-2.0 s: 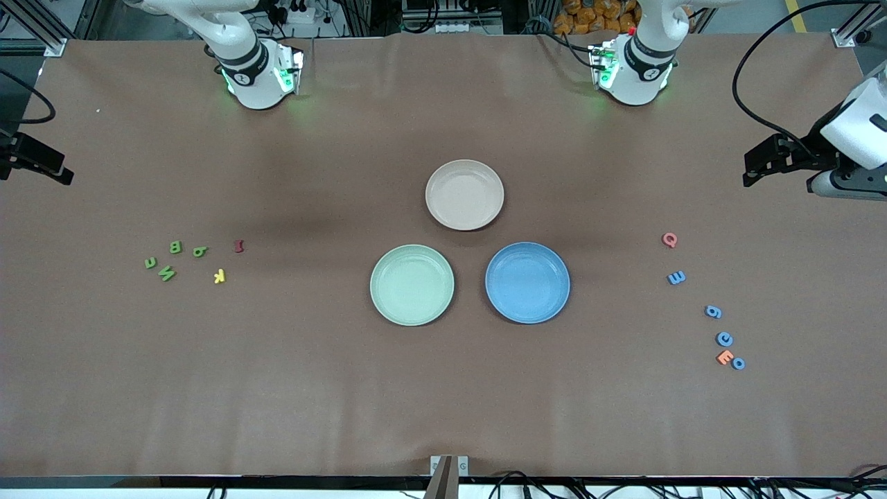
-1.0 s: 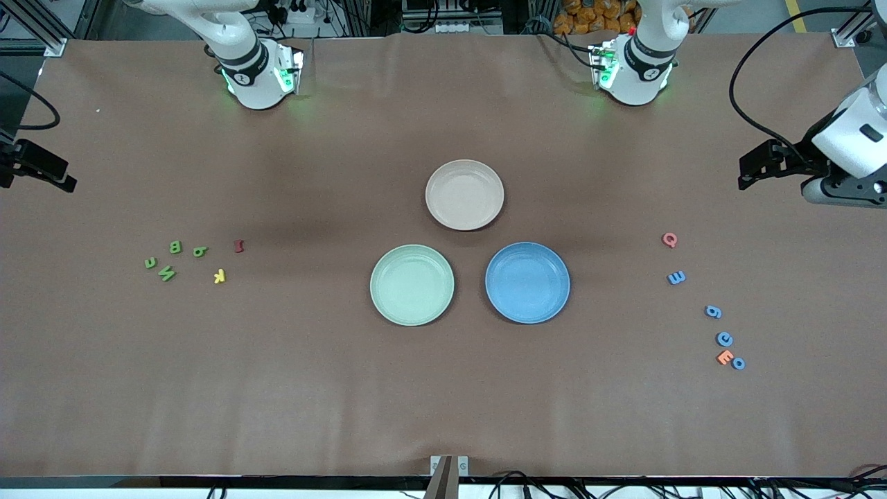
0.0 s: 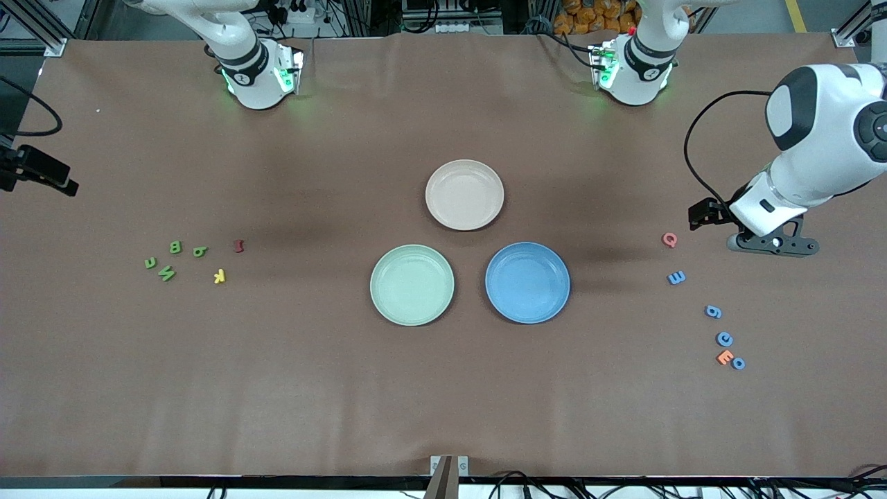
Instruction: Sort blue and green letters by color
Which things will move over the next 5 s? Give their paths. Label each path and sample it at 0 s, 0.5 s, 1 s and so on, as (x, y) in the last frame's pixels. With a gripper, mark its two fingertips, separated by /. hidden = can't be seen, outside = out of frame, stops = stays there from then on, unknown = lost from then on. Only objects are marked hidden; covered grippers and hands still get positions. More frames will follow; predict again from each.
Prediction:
blue letter E: (676, 277) (676, 277) (676, 277) (676, 277) (676, 277) (676, 278) (674, 278) (648, 280) (580, 277) (534, 275) (524, 279)
left gripper: (76, 189)/(67, 191) (111, 263)/(100, 262) (152, 279)/(140, 276) (173, 285)/(159, 281) (181, 285)/(165, 280) (181, 279)/(163, 275) (185, 273)/(164, 271) (188, 271)/(166, 270) (188, 272)/(166, 270) (183, 272)/(164, 271) (178, 272)/(162, 272)
right gripper: (692, 227)/(703, 223) (685, 247)/(696, 241) (678, 266)/(690, 262) (666, 272)/(682, 270) (659, 276)/(678, 273) (658, 280)/(677, 277) (663, 282)/(678, 279) (640, 284)/(654, 282) (574, 281)/(586, 277) (528, 279)/(540, 275) (521, 283)/(534, 280)

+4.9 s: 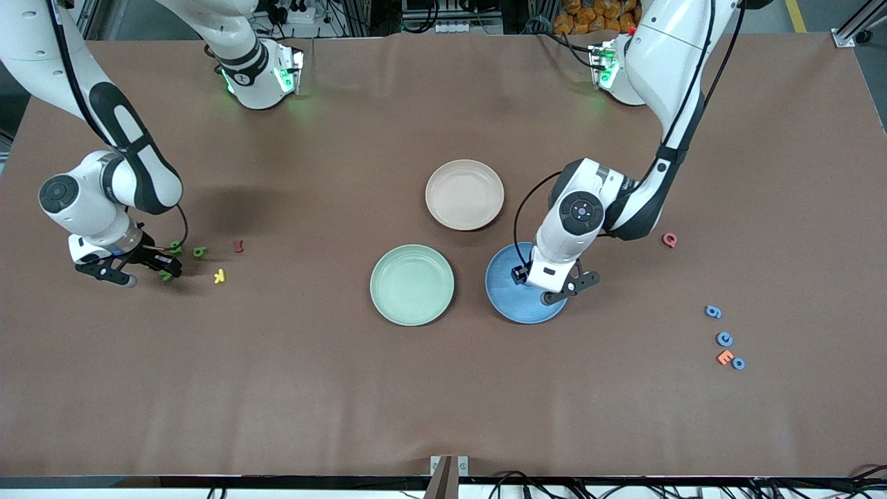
green letter N: (166, 273) (165, 276) (167, 278) (168, 279) (199, 281) (283, 282) (367, 280) (405, 284) stops
blue letter g: (712, 312) (712, 312) (712, 312) hidden hidden (712, 312) (712, 312) (712, 312) (712, 312) (703, 316) (667, 314)
left gripper: (179, 272)/(162, 272) (176, 274)/(161, 273) (176, 275)/(162, 274) (178, 277)/(164, 274) (208, 279)/(194, 277) (293, 280)/(279, 278) (378, 279)/(363, 276) (417, 284)/(402, 280) (411, 293)/(396, 286) (353, 304)/(338, 295) (249, 295)/(234, 289)
right gripper: (517, 281)/(529, 279) (540, 288)/(554, 286) (583, 292)/(598, 290) (639, 290)/(655, 290) (680, 292)/(696, 292) (693, 298)/(710, 299) (697, 299)/(713, 302) (698, 302)/(714, 305) (703, 308)/(716, 308) (695, 313)/(707, 312) (658, 312)/(671, 310)

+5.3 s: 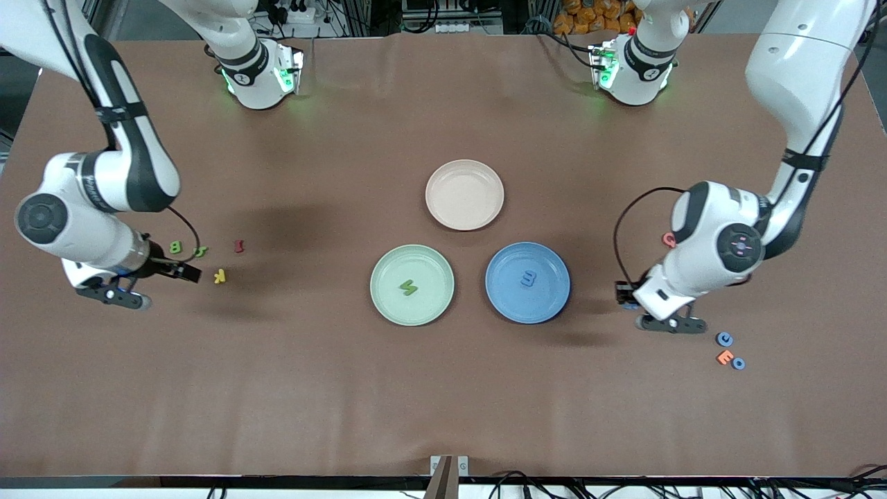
blue letter g: (631, 304) (574, 280) (548, 271) stops
left gripper: (198, 279)/(183, 276) (169, 263)/(154, 262) (153, 257)/(138, 255) (151, 260)/(135, 257) (161, 264)/(144, 261) (168, 261)/(147, 259) (170, 259)/(146, 258) (166, 258)/(145, 258) (159, 259)/(144, 259) stops
right gripper: (621, 302)/(635, 299) (564, 278)/(578, 276) (538, 268)/(553, 266) (563, 277)/(579, 274) (630, 292)/(645, 291) (686, 303)/(701, 303) (703, 313)/(719, 313) (704, 316)/(721, 318) (703, 320)/(721, 323) (704, 327)/(723, 330) (710, 331)/(725, 333)

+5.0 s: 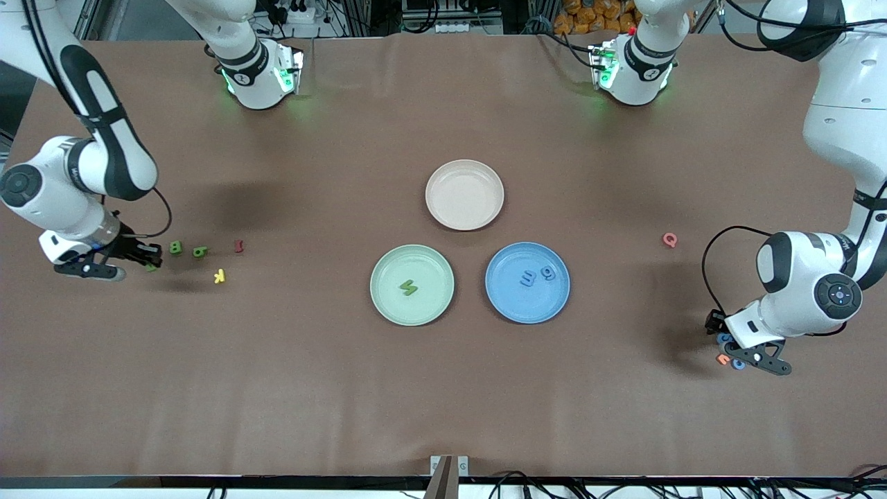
green letter U: (150, 265) (244, 274) (335, 266) (389, 268) (392, 274) stops
blue letter C: (723, 338) (719, 339) (696, 337) (606, 316) (544, 295) (505, 283) (509, 291) stops
left gripper: (159, 262)/(146, 261) (253, 274)/(240, 270) (343, 266)/(331, 262) (399, 268)/(386, 264) (403, 283)/(389, 276) (383, 297)/(367, 288) (288, 302)/(273, 297) (228, 274)/(213, 271) (207, 264)/(191, 261) (205, 260)/(189, 256) (209, 255)/(192, 252)
right gripper: (710, 331)/(725, 333) (712, 336)/(725, 335) (687, 335)/(701, 333) (596, 314)/(610, 312) (537, 293)/(550, 291) (501, 280)/(514, 279) (524, 293)/(538, 291) (604, 314)/(620, 313) (676, 328)/(691, 328) (712, 349)/(729, 349) (725, 359)/(741, 359)

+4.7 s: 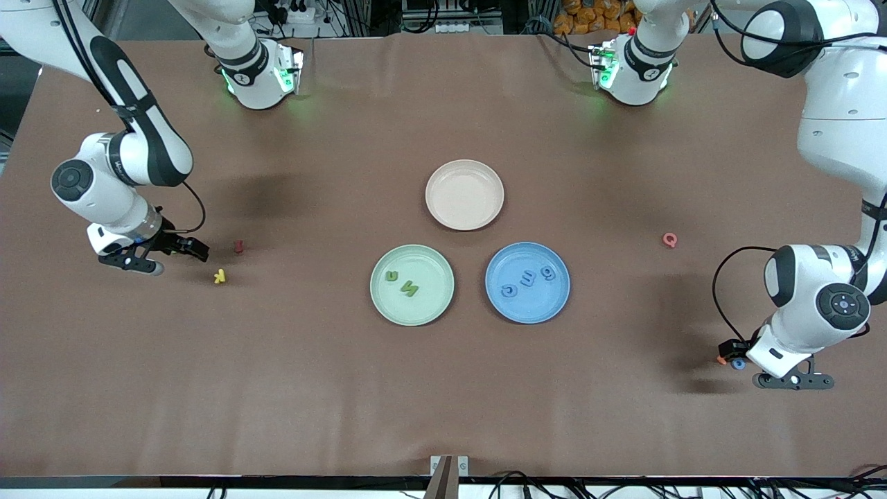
orange letter E: (723, 358) (723, 358) (723, 358) (720, 358) (704, 363) (703, 356) stops
right gripper: (722, 356)/(739, 356) (728, 362)/(743, 360) (724, 362)/(741, 361) (717, 361)/(735, 362) (705, 366)/(722, 366) (706, 359)/(723, 359) (708, 354)/(726, 354) (719, 358)/(737, 356) (719, 364)/(739, 363) (719, 366)/(740, 364) (730, 368)/(744, 367)

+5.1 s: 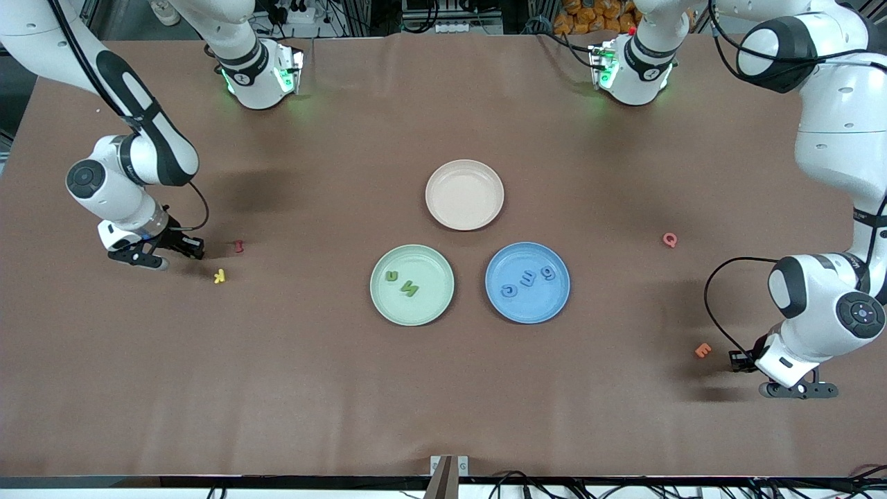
blue letter O: (739, 363) hidden hidden hidden hidden hidden hidden (518, 287) stops
left gripper: (201, 255)/(190, 252) (195, 259)/(184, 256) (259, 269)/(247, 265) (332, 277)/(322, 272) (397, 283)/(388, 278) (414, 290)/(401, 284) (382, 305)/(368, 297) (302, 311)/(288, 304) (241, 289)/(227, 285) (212, 267)/(199, 265) (192, 254)/(179, 251)
right gripper: (733, 369)/(746, 367) (733, 367)/(746, 366) (701, 358)/(713, 357) (633, 338)/(644, 335) (551, 309)/(560, 304) (515, 295)/(526, 291) (524, 298)/(537, 295) (551, 299)/(565, 296) (564, 284)/(578, 281) (579, 266)/(593, 263) (594, 246)/(608, 243)

